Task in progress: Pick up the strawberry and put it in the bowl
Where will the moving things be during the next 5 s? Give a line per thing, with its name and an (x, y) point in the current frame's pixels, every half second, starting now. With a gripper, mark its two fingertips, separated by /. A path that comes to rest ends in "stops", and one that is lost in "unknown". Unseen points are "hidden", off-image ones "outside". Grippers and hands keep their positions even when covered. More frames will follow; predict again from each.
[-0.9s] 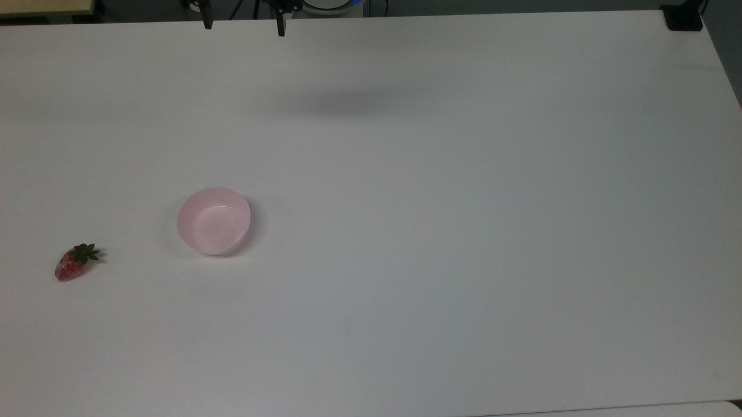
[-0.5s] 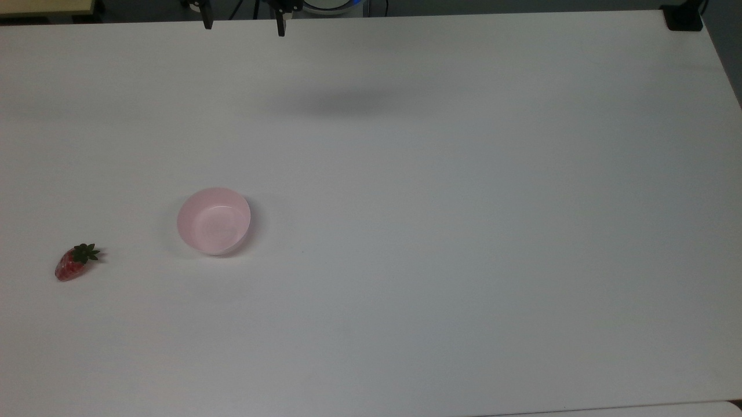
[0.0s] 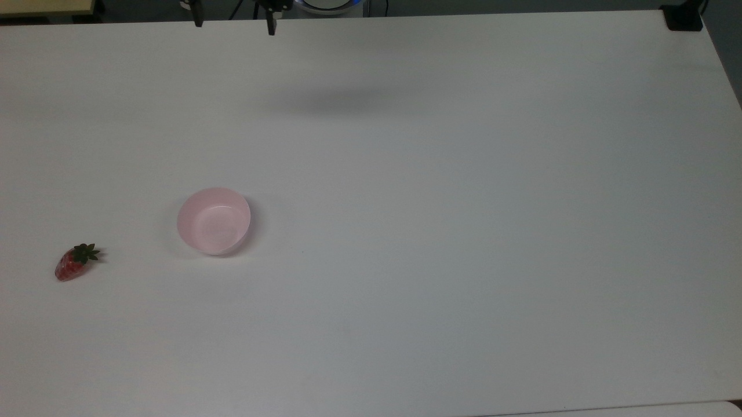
red strawberry: (77, 262) (77, 262) (77, 262) (77, 262) (77, 262) (77, 262) (76, 262) (75, 261) (68, 258) (69, 259) (98, 251)
gripper: (202, 21)/(268, 28) (116, 34)/(183, 42) (78, 86)/(121, 116) (51, 143)/(58, 186) (39, 204)/(47, 244) (33, 229)/(49, 269) (49, 238)/(66, 277) (52, 245)/(69, 276) (57, 253)/(67, 273) (58, 257)/(67, 274) (66, 255)/(76, 272)

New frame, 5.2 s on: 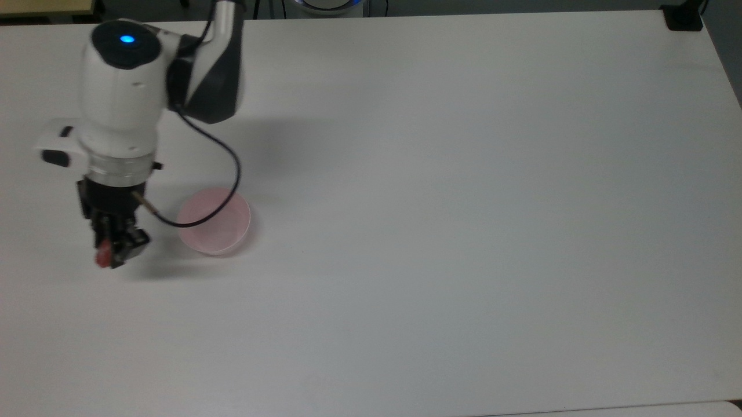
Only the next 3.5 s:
red strawberry: (111, 248) (191, 232) (213, 217) (218, 228) stops
gripper: (104, 247)/(117, 264) (182, 231)/(199, 245) (201, 216)/(221, 232) (177, 178)/(217, 215) (195, 88)/(237, 129) (240, 29)/(293, 60) (242, 31)/(305, 30) (230, 21)/(294, 16)

